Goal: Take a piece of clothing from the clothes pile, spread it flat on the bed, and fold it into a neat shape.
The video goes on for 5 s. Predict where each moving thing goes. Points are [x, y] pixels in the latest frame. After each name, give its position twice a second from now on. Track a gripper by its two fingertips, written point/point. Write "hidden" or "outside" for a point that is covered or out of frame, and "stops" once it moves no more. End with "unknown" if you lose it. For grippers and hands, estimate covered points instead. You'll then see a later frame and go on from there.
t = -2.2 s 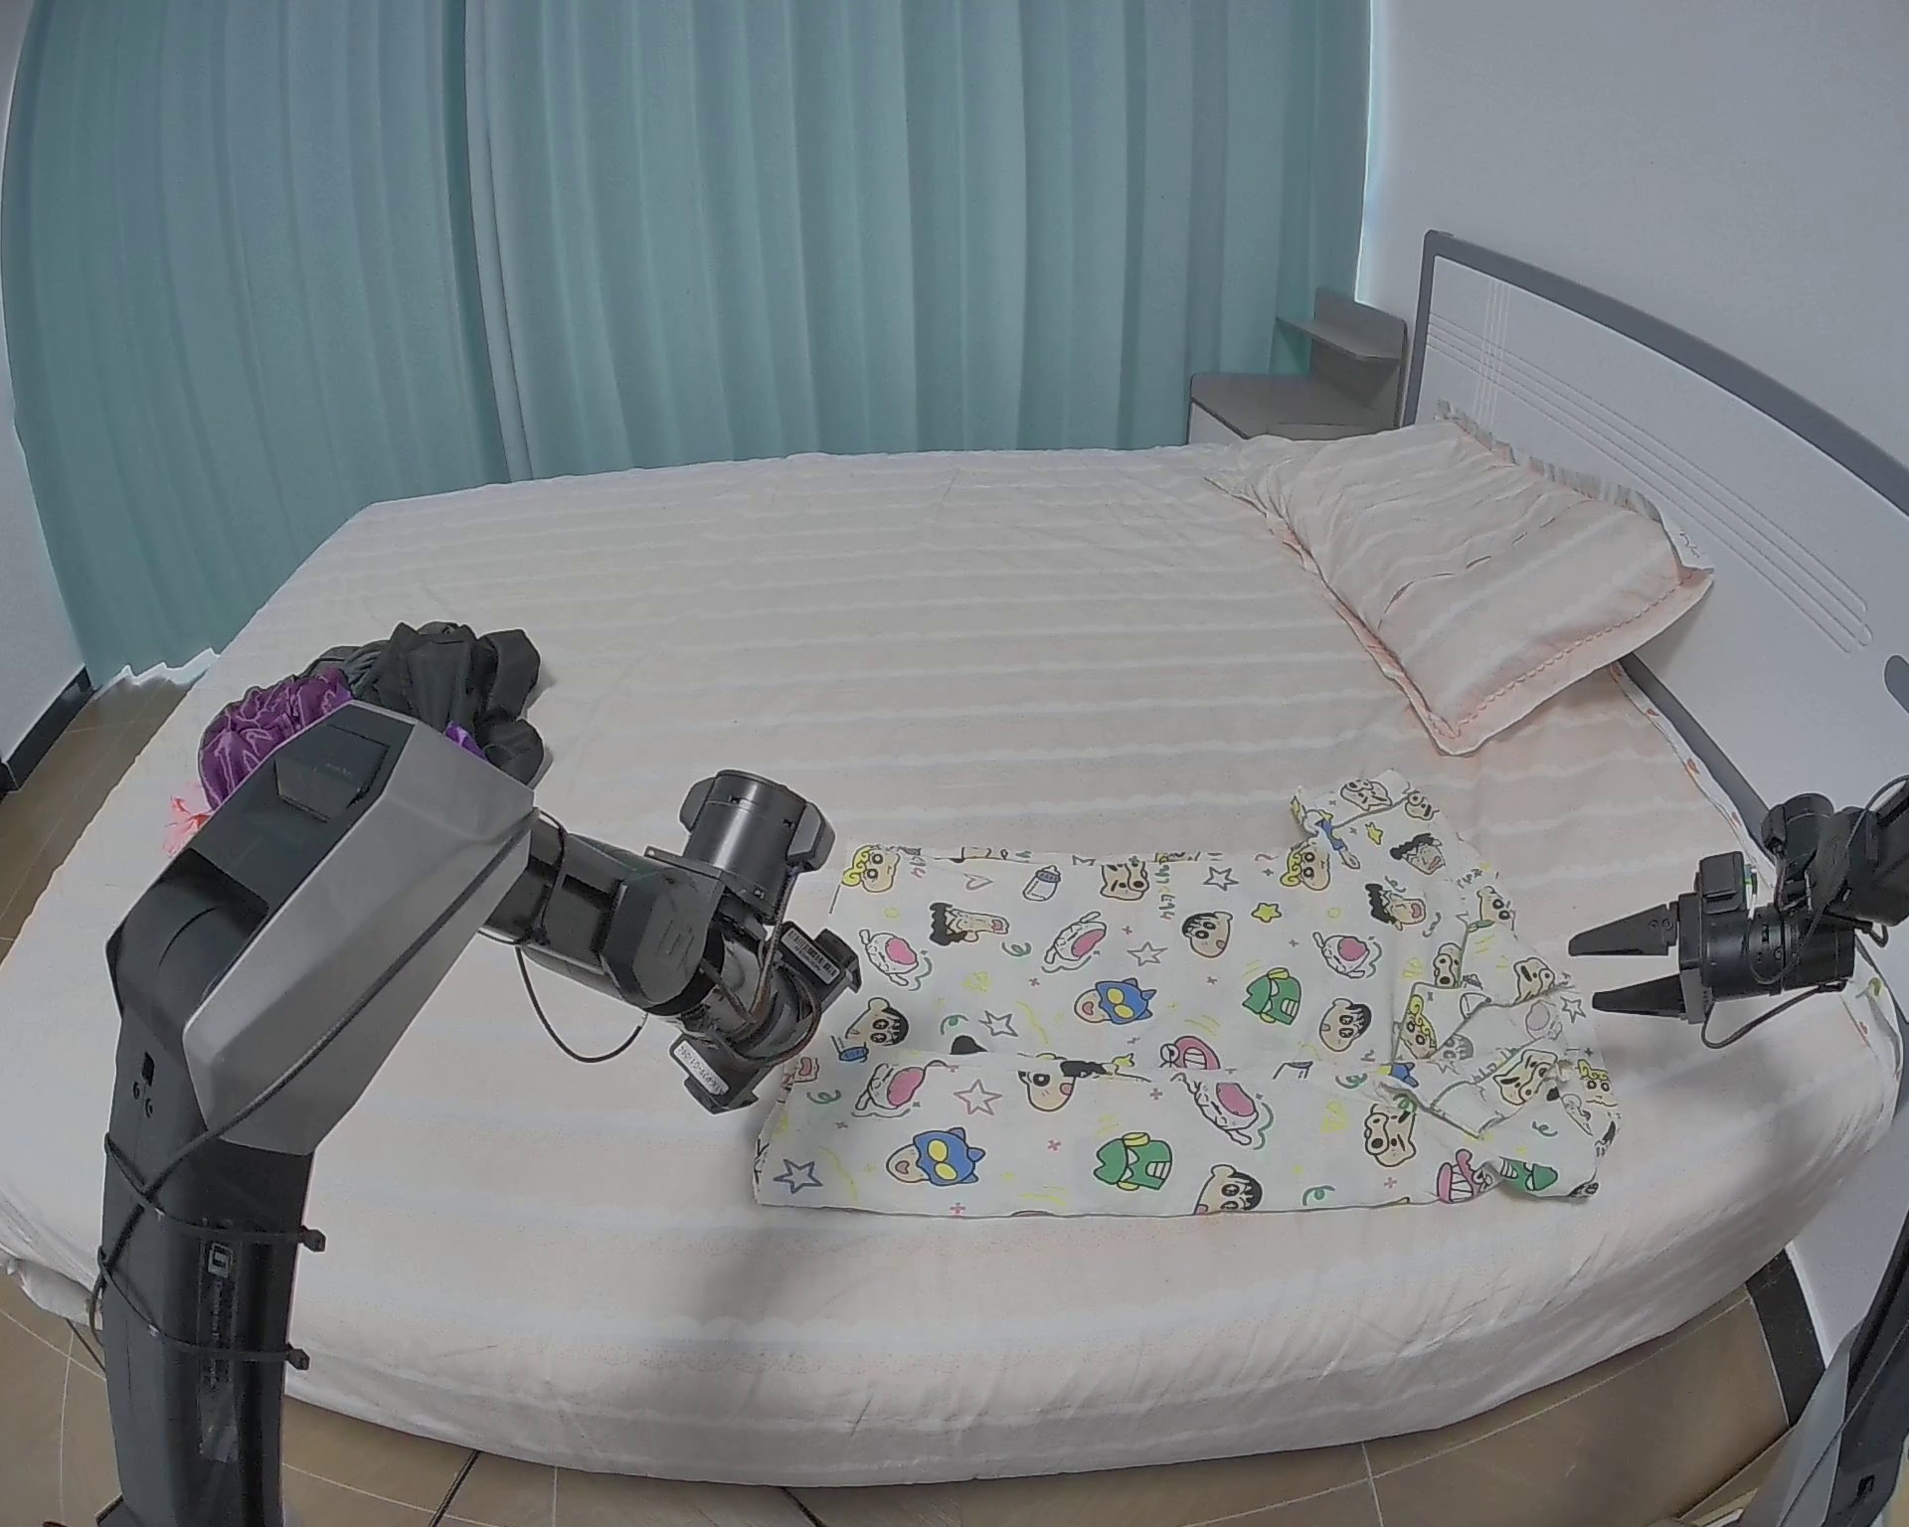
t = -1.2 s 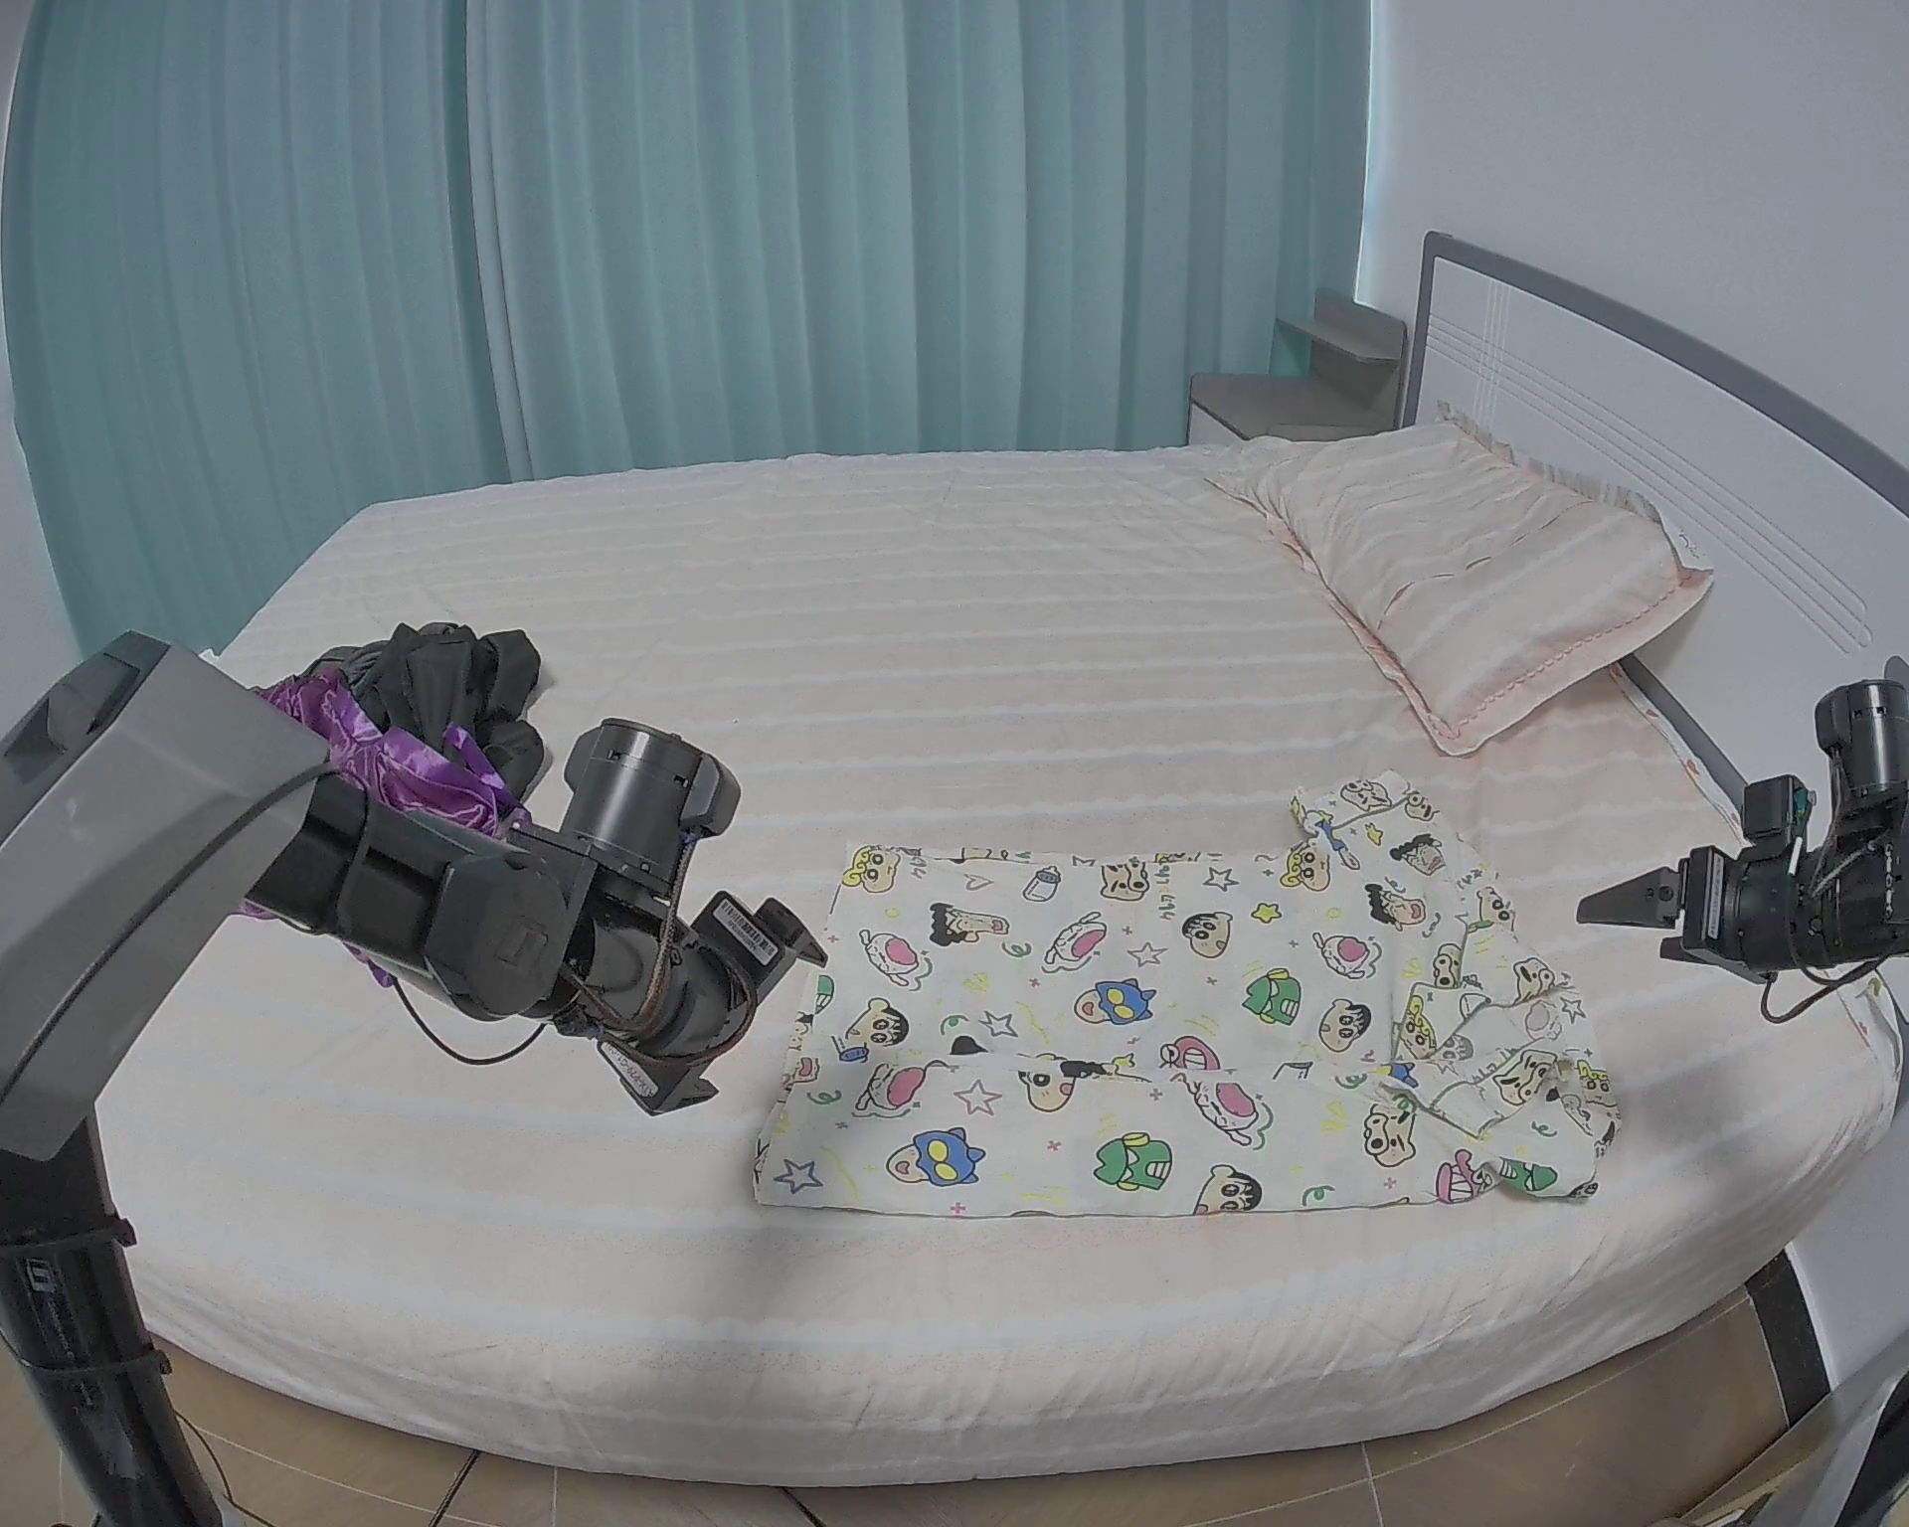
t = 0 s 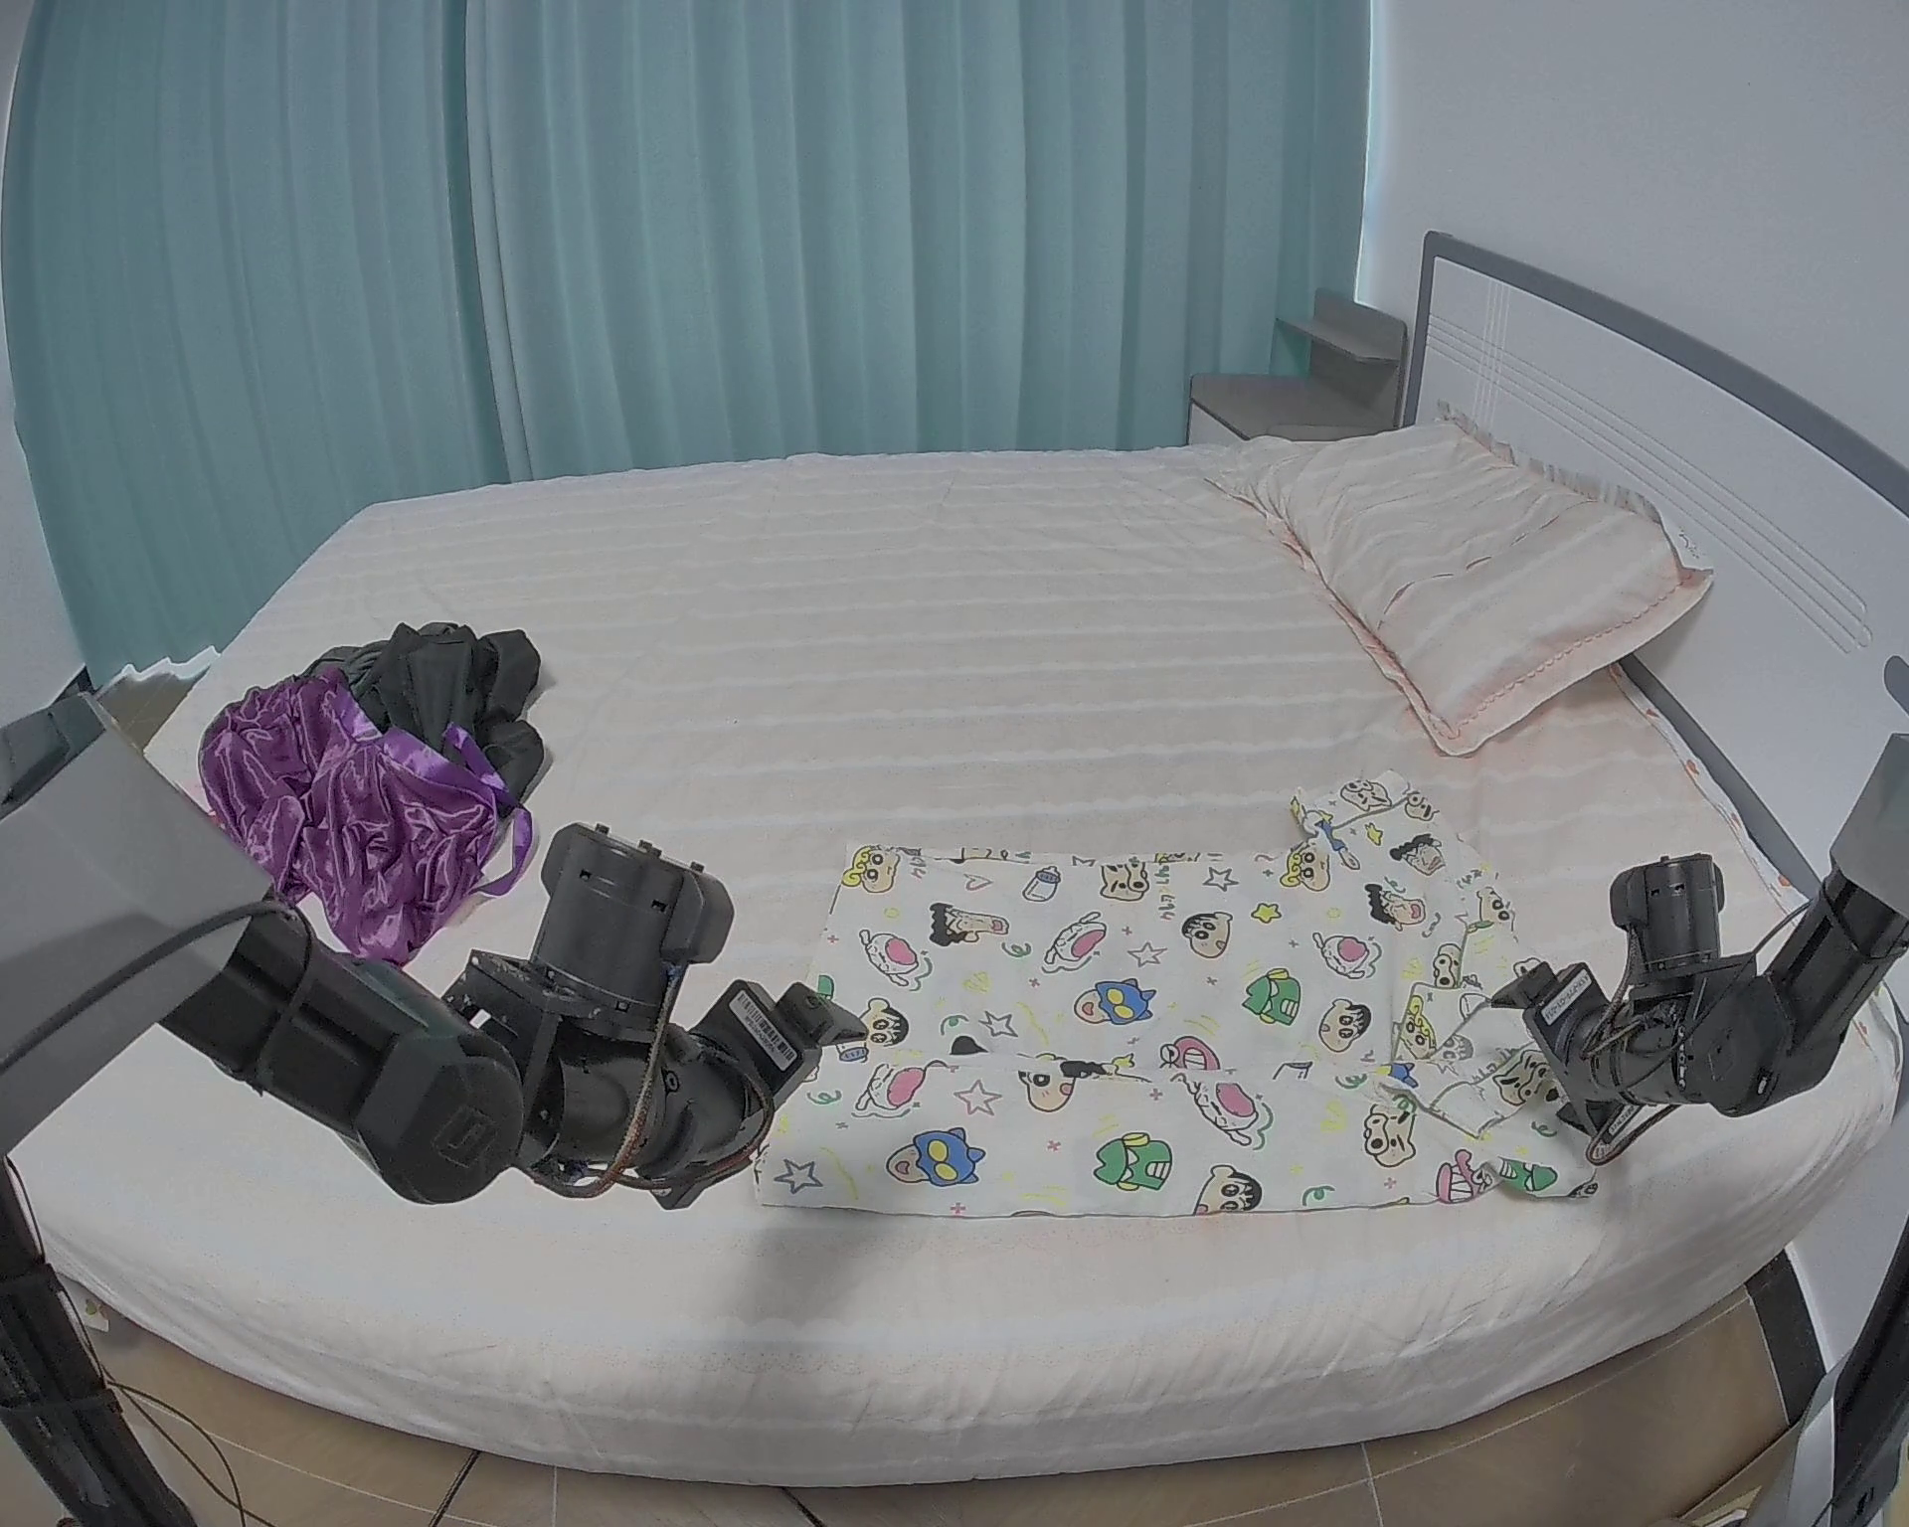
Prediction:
white cartoon-print shirt: [1181, 1029] [1181, 1029] [1181, 1029] [1181, 1029] [1181, 1029] [1181, 1029] [1181, 1029] [1181, 1030] [1181, 1032] [1184, 1055] [1187, 1084]
robot's left gripper: [747, 1155]/[857, 1036] [743, 1178]/[851, 1062] [747, 1182]/[855, 1067] [748, 1181]/[856, 1065] [748, 1183]/[855, 1067] [752, 1189]/[859, 1073] [752, 1190]/[860, 1075] [752, 1191]/[859, 1075] [755, 1197]/[863, 1083] [766, 1173]/[864, 1049] [766, 1170]/[863, 1046]
robot's right gripper: [1502, 1003]/[1563, 1107] [1493, 992]/[1550, 1093] [1491, 995]/[1541, 1083] [1536, 1050]/[1539, 1054] [1557, 1057]/[1559, 1061] [1565, 1088]/[1568, 1092] [1537, 1065]/[1610, 1162] [1487, 1022]/[1547, 1131] [1476, 1066]/[1532, 1169] [1511, 1006]/[1561, 1119] [1546, 1012]/[1599, 1120]

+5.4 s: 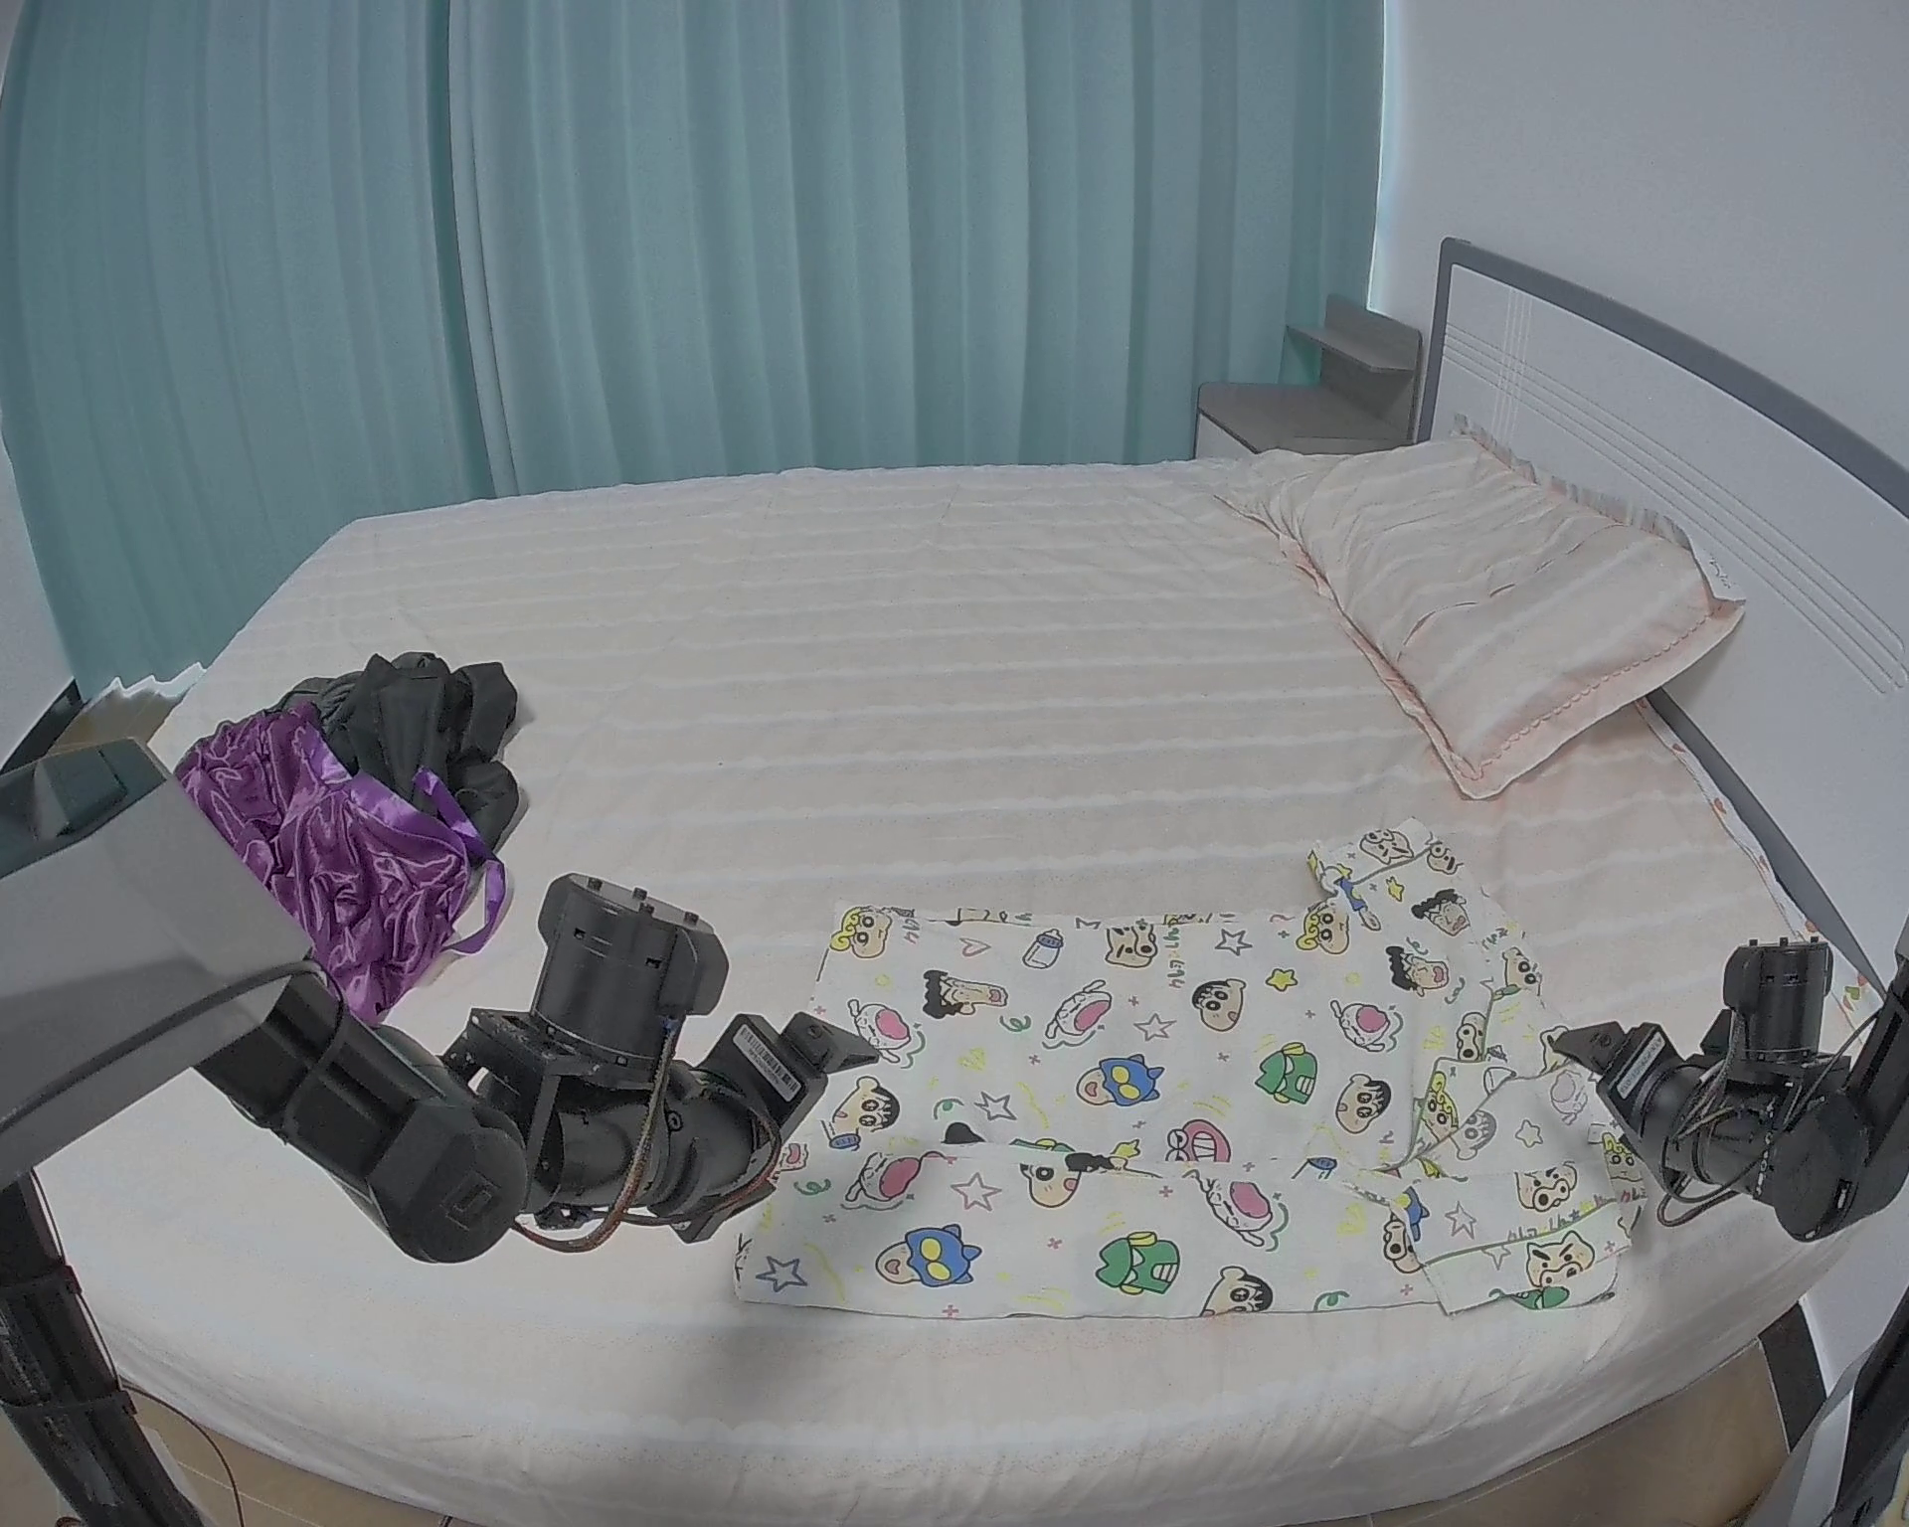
white cartoon-print shirt: [1190, 1106] [1151, 1118] [1127, 1124] stops
robot's left gripper: [772, 1182]/[871, 1059] [785, 1208]/[889, 1088] [789, 1212]/[894, 1092] [790, 1212]/[895, 1092] [789, 1212]/[895, 1092] [766, 1210]/[873, 1096] [738, 1208]/[841, 1095] [685, 1212]/[806, 1146] [671, 1177]/[781, 1139] [684, 1176]/[794, 1156] [703, 1177]/[814, 1159]
robot's right gripper: [1563, 1046]/[1627, 1134] [1534, 1128]/[1608, 1170] [1498, 1204]/[1562, 1206] [1477, 1215]/[1527, 1212] [1485, 1222]/[1496, 1221] [1508, 1172]/[1511, 1172] [1511, 1120]/[1513, 1120] stops

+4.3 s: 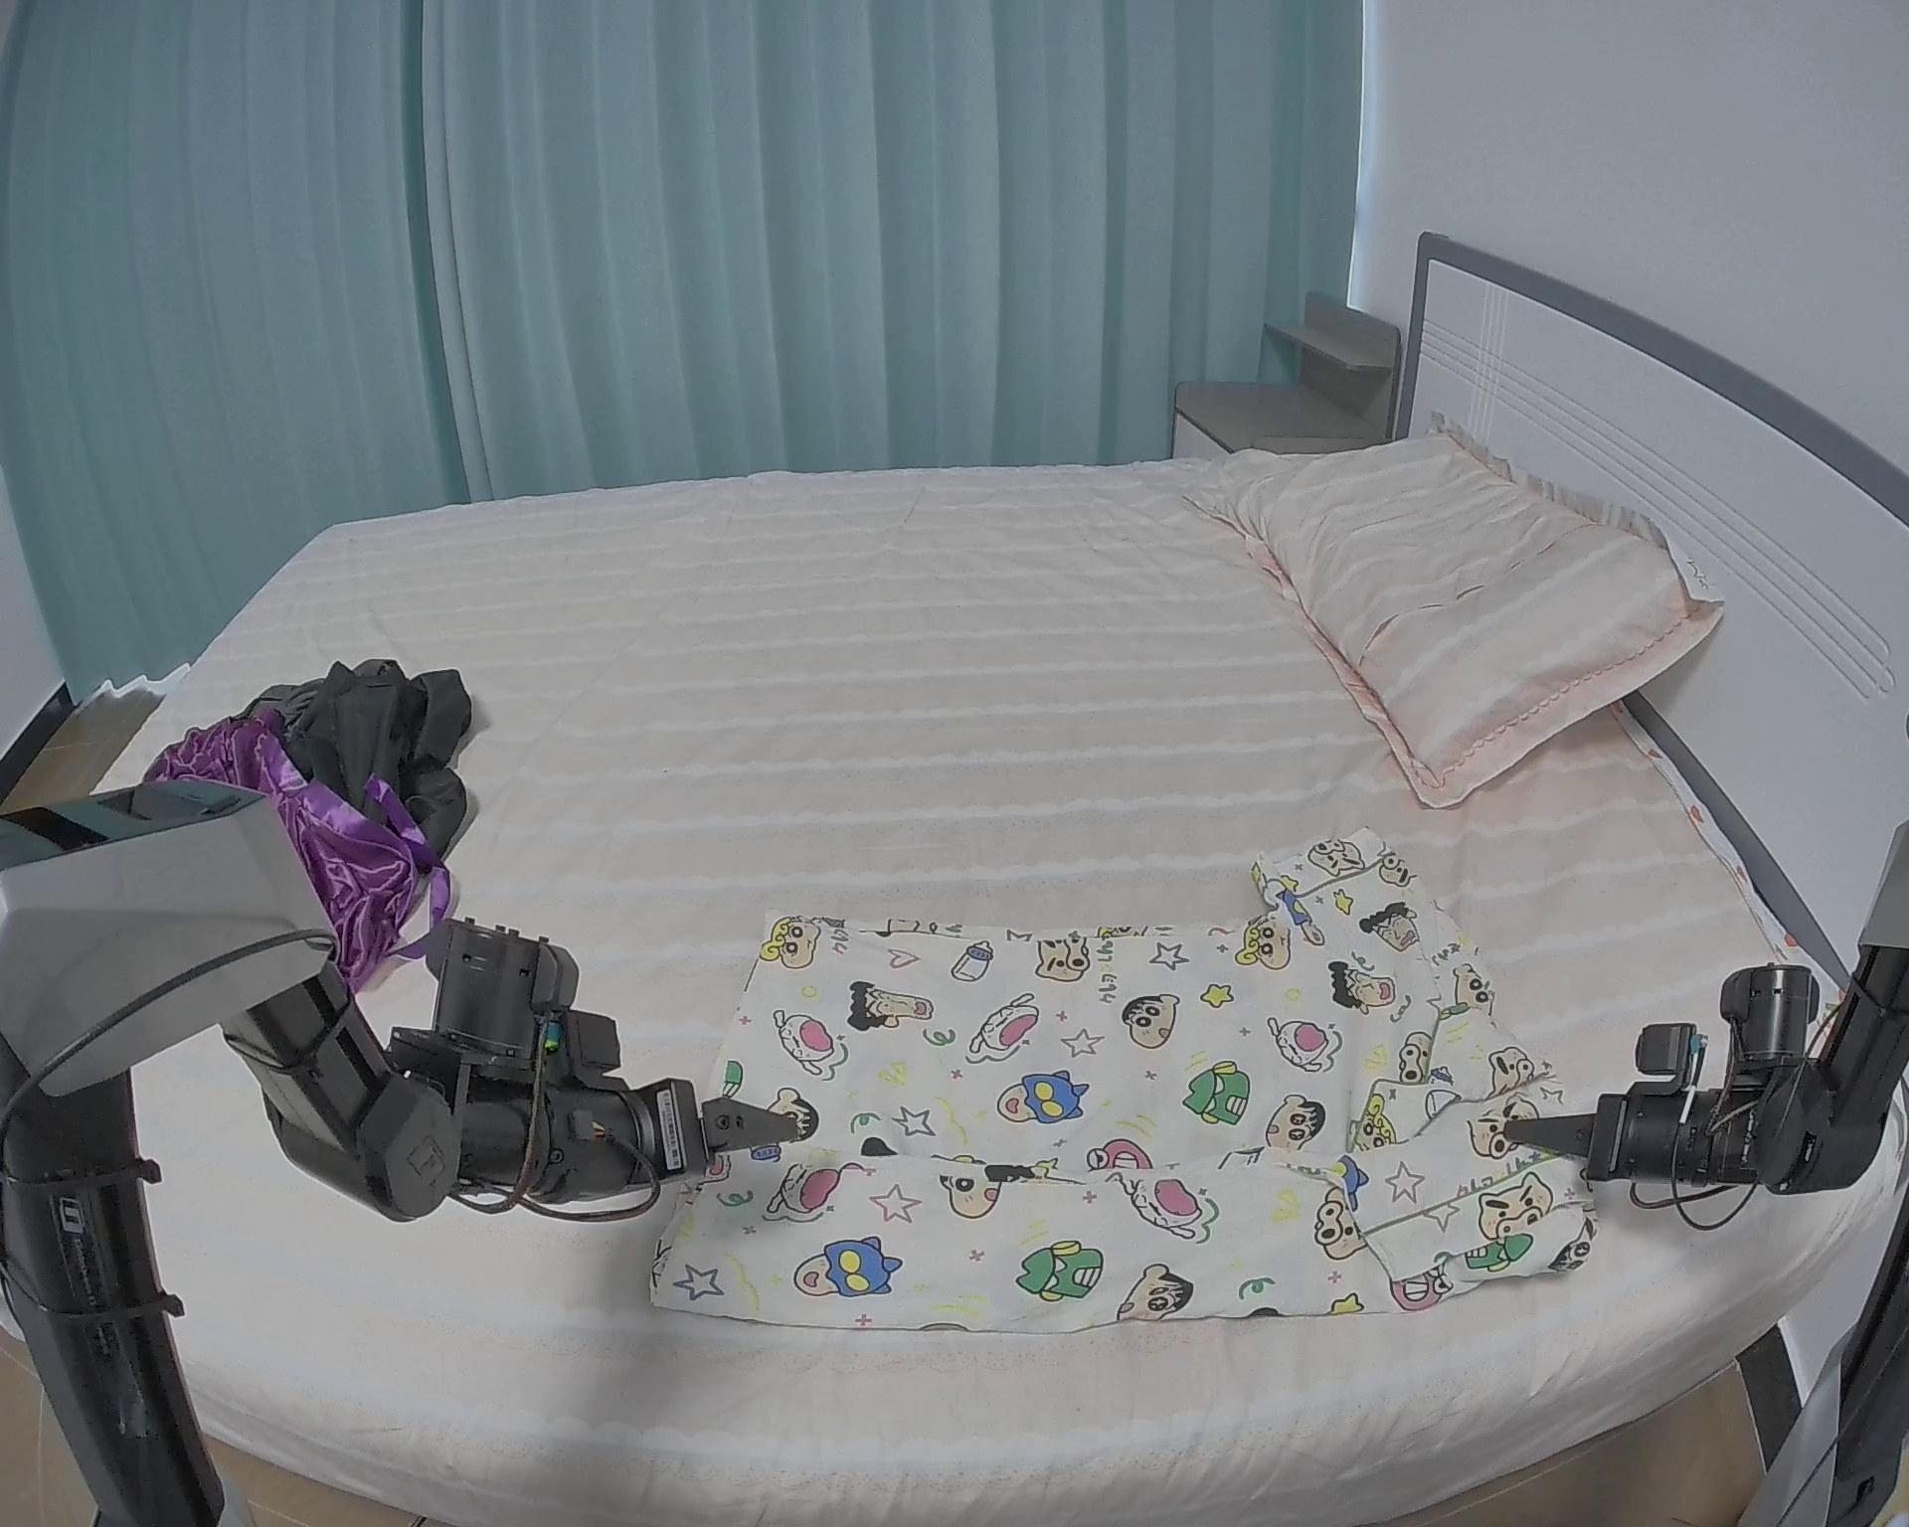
robot's left gripper: [682, 1160]/[791, 1131] [698, 1177]/[808, 1157] [724, 1180]/[779, 1172] [721, 1200]/[728, 1199] [710, 1202]/[717, 1201] [661, 1208]/[776, 1180] [635, 1188]/[743, 1141] [610, 1205]/[699, 1117] [612, 1223]/[694, 1125] [620, 1232]/[703, 1136] [625, 1226]/[701, 1118]
robot's right gripper: [1509, 1129]/[1511, 1129] [1509, 1128]/[1511, 1128] [1510, 1128]/[1512, 1128] [1505, 1112]/[1507, 1112] [1486, 1099]/[1488, 1099] [1460, 1094]/[1506, 1095] [1516, 1037]/[1567, 1065] [1465, 996]/[1527, 1084] [1415, 1087]/[1480, 1172] [1418, 1136]/[1484, 1218] [1452, 1042]/[1506, 1138]

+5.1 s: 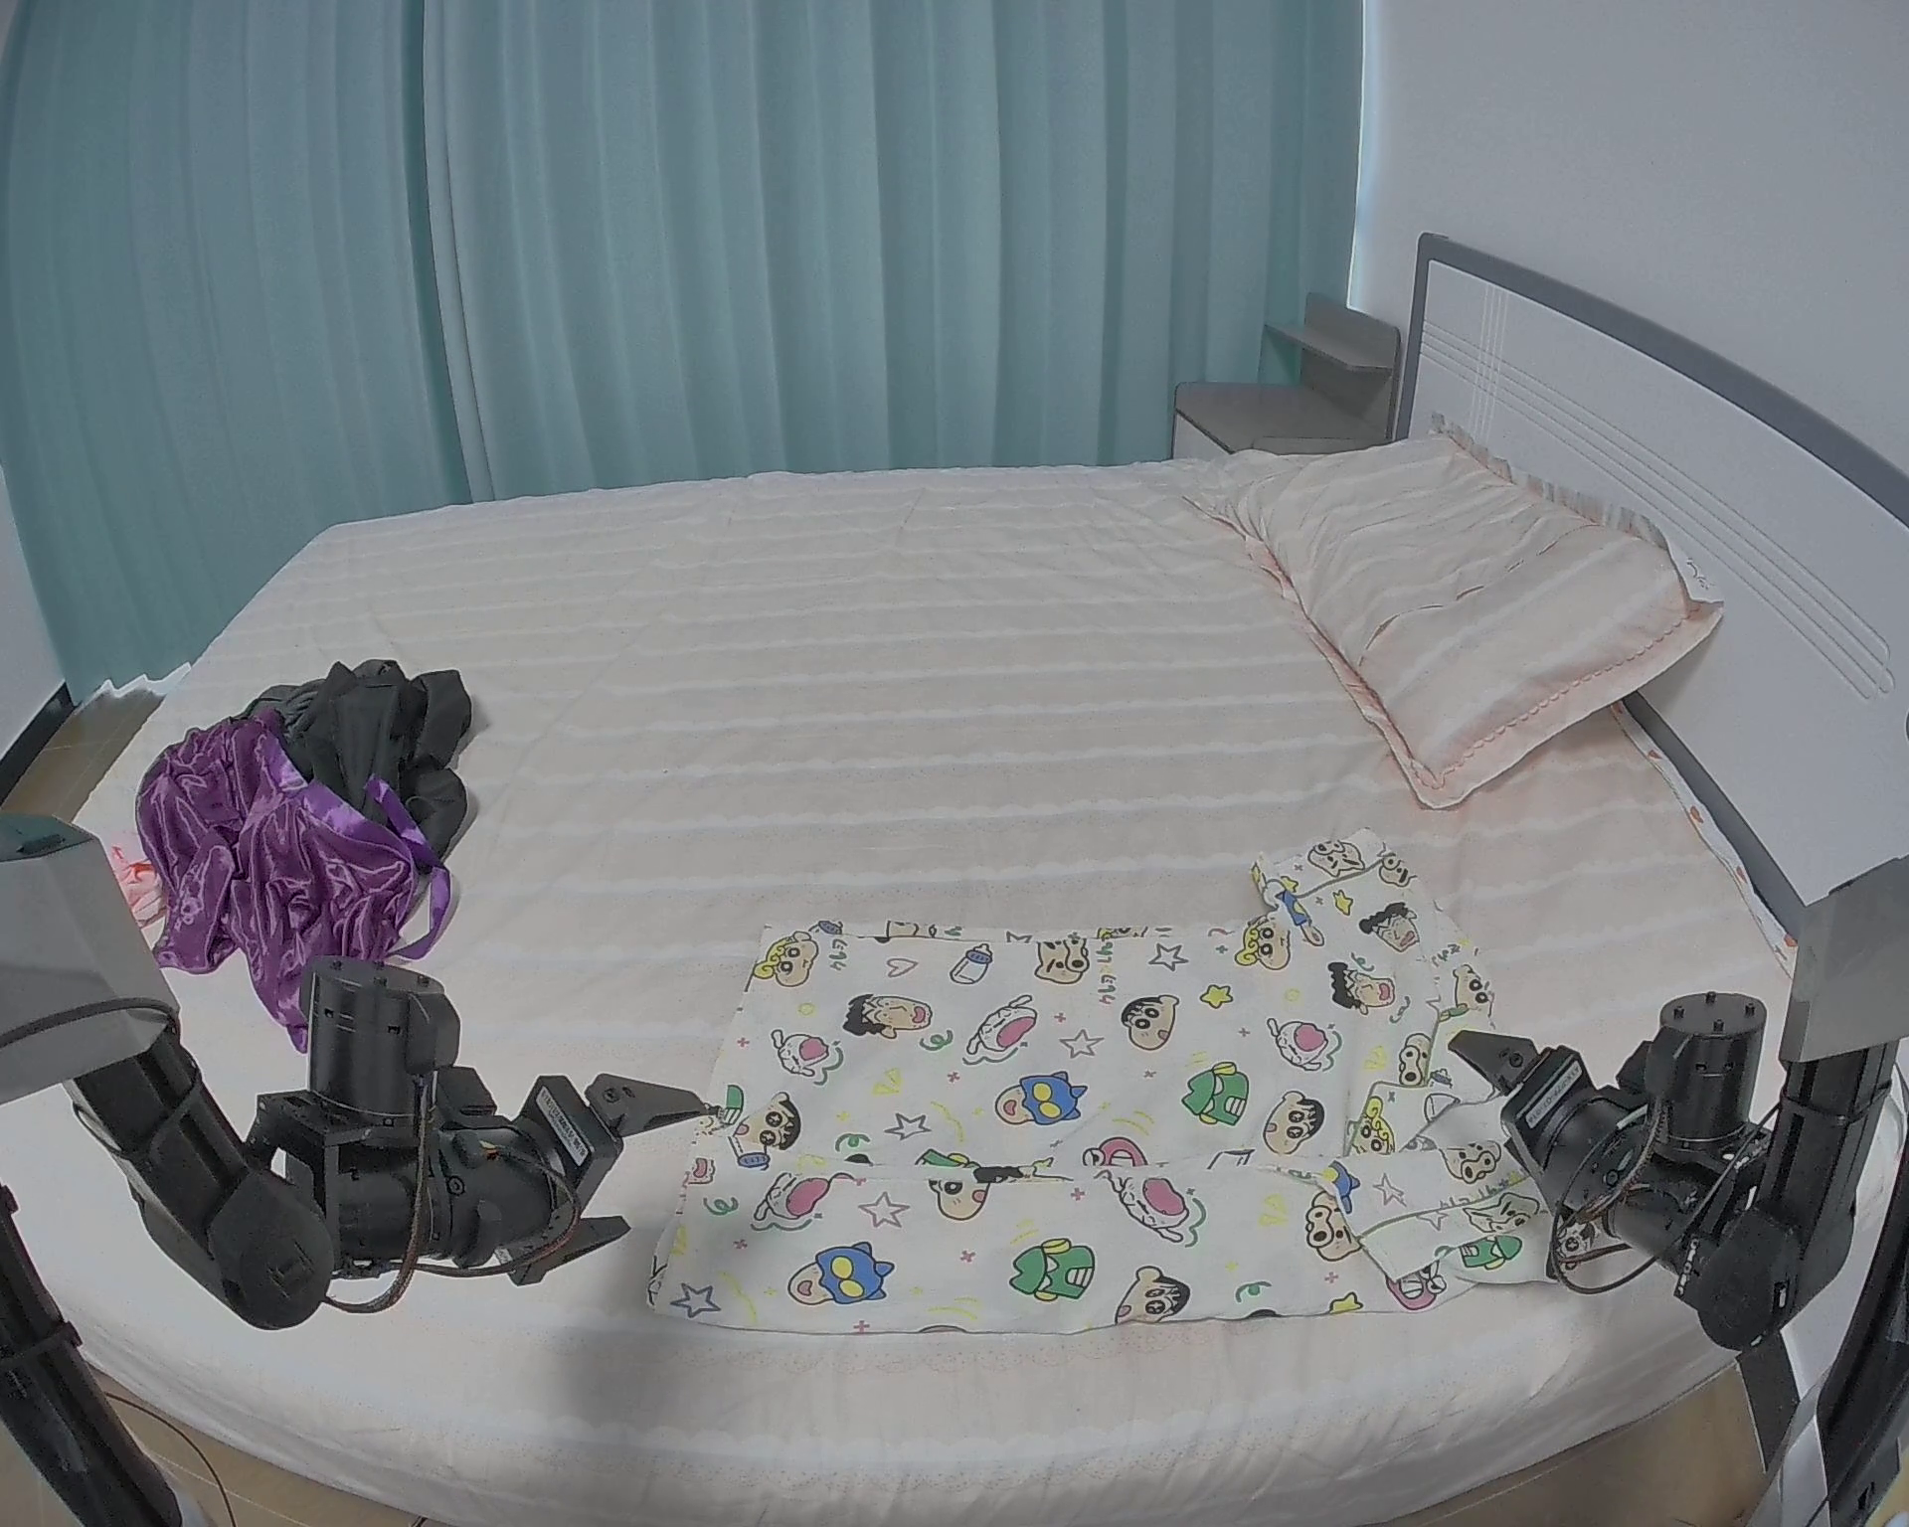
white cartoon-print shirt: [1125, 1118] [1127, 1166] [1085, 1176] [1043, 1187] [1017, 1193] stops
robot's left gripper: [626, 1219]/[700, 1108] [627, 1226]/[701, 1114] [645, 1241]/[717, 1124] [617, 1214]/[698, 1102] [588, 1032]/[692, 947] [585, 980]/[680, 931] [599, 1001]/[690, 957] [611, 1022]/[703, 985] [641, 1026]/[717, 997] [665, 1016]/[669, 1015] [650, 1008]/[654, 1006]
robot's right gripper: [1462, 1043]/[1515, 1140] [1475, 1035]/[1525, 1133] [1472, 1036]/[1523, 1134] [1472, 1039]/[1522, 1136] [1471, 1044]/[1521, 1141] [1464, 1079]/[1516, 1174] [1457, 1086]/[1511, 1180] [1454, 1087]/[1508, 1180] [1447, 1091]/[1502, 1183] [1416, 1023]/[1482, 1100] [1342, 889]/[1419, 962]

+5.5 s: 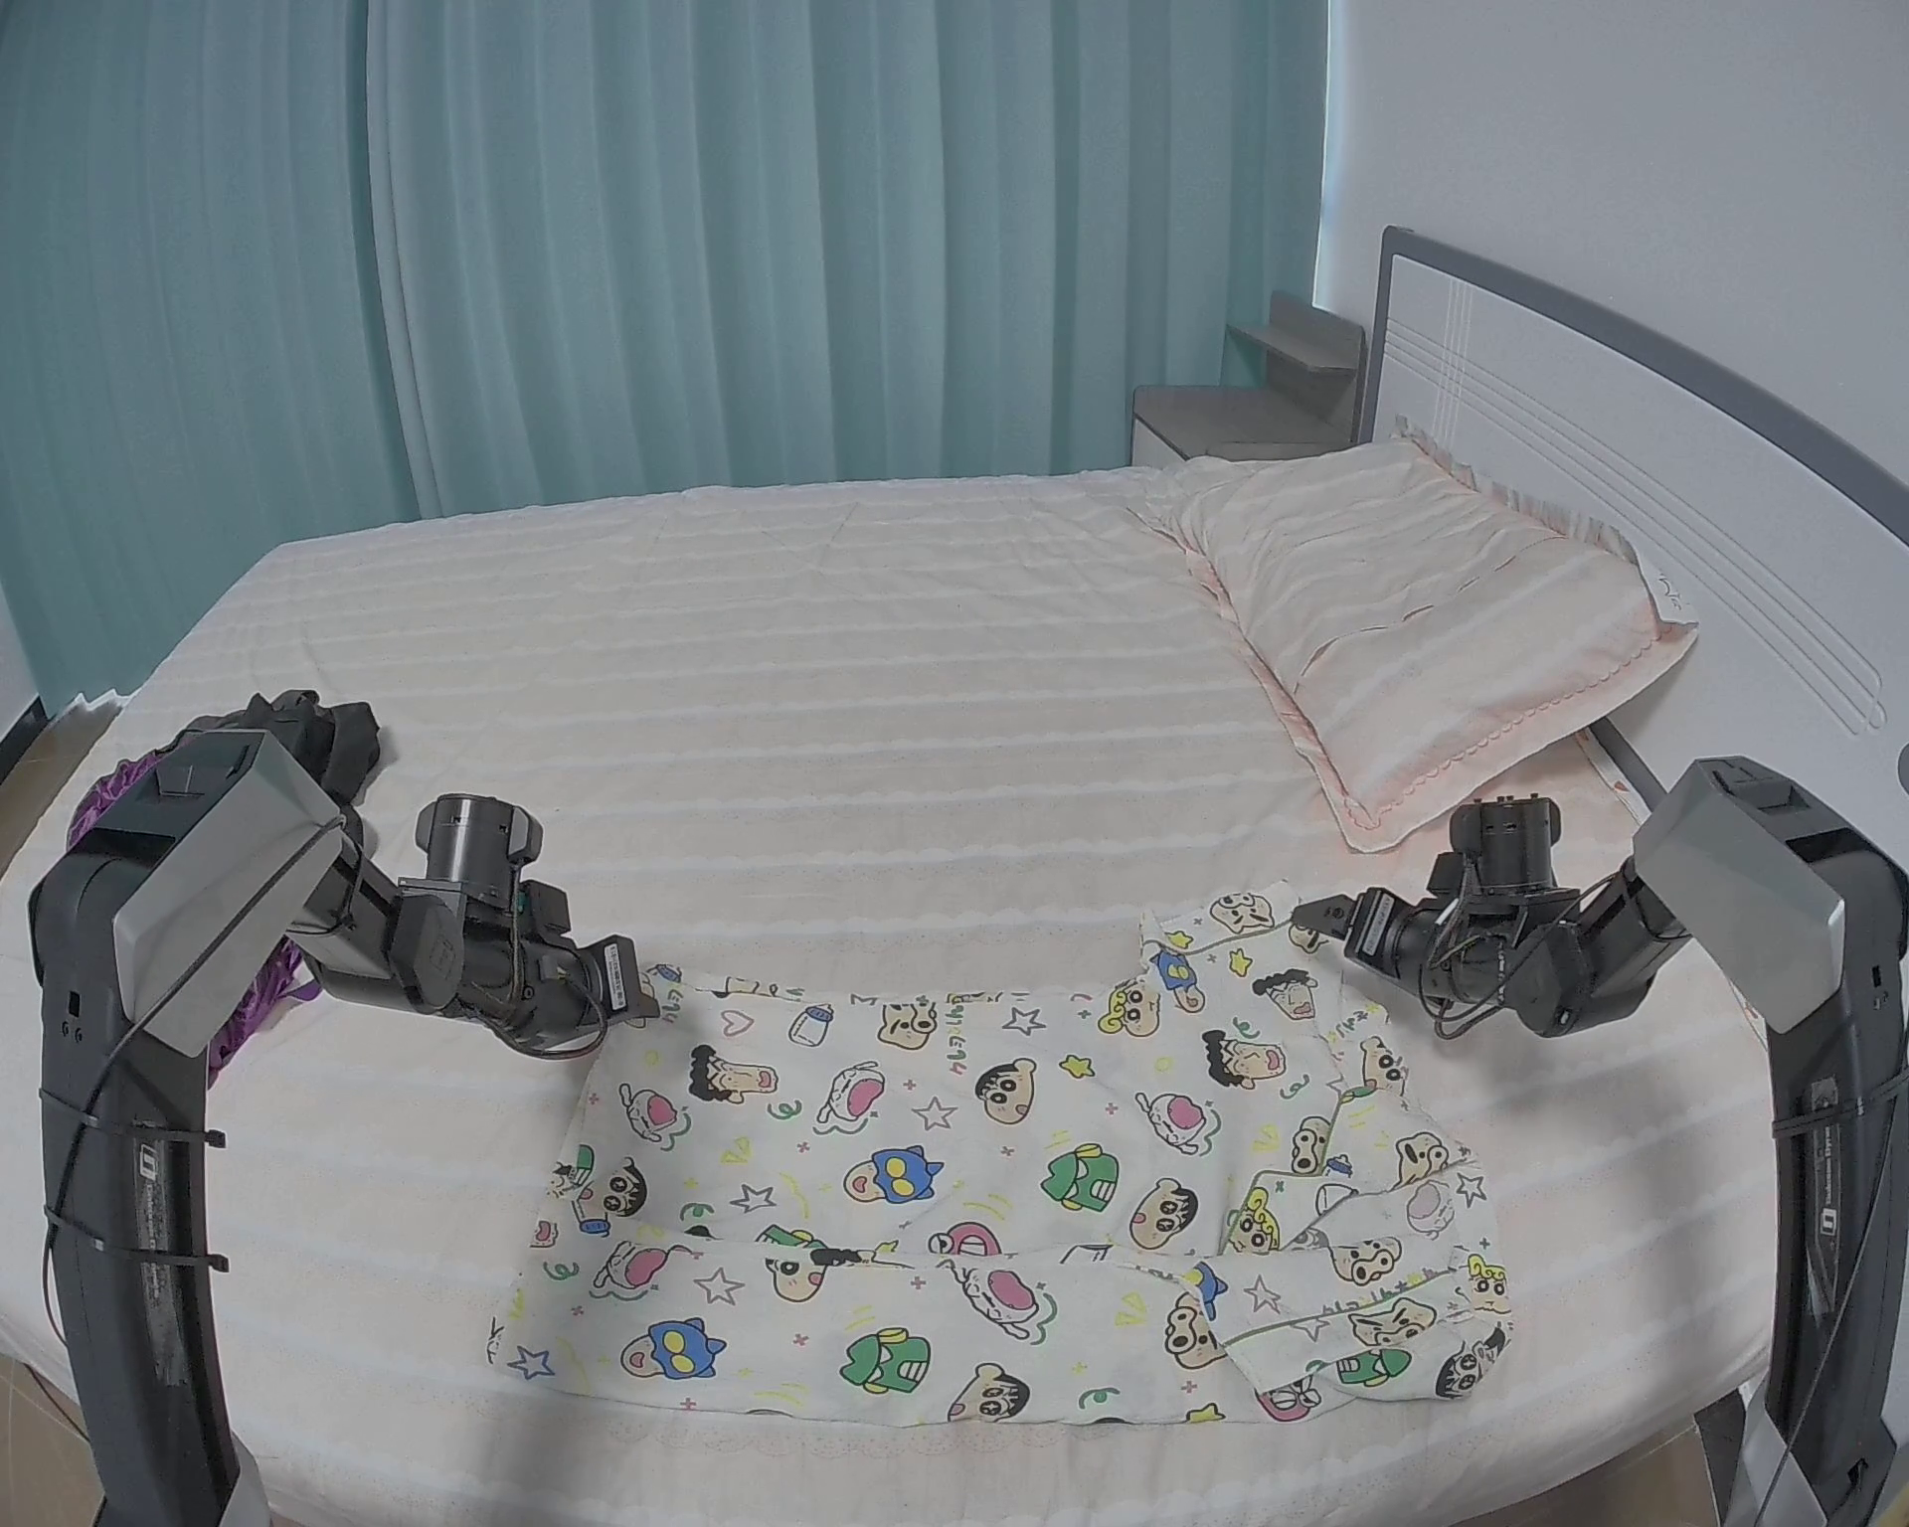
white cartoon-print shirt: [1008, 1193] [1008, 1192] [1008, 1188] [1005, 1177] [1003, 1164] [1005, 1166] [1005, 1192] [1008, 1235] [1010, 1250] stops
robot's left gripper: [649, 1012]/[653, 1010] [649, 1012]/[653, 1010] [648, 1000]/[652, 998] [638, 965]/[642, 963] [631, 935]/[636, 933] [632, 937]/[636, 935] [618, 975]/[623, 973] [599, 1080]/[604, 1079] [589, 1172]/[595, 1171] [567, 1194]/[615, 1192] [485, 1195]/[585, 1170]
robot's right gripper: [1298, 918]/[1382, 966] [1229, 938]/[1315, 978] [1288, 949]/[1291, 950] [1316, 907]/[1319, 908] [1320, 884]/[1322, 885] [1325, 896]/[1328, 898] [1345, 948]/[1348, 949] [1354, 1061]/[1358, 1062] [1361, 1162]/[1365, 1162] [1348, 1184]/[1381, 1184] [1387, 1175]/[1463, 1186]

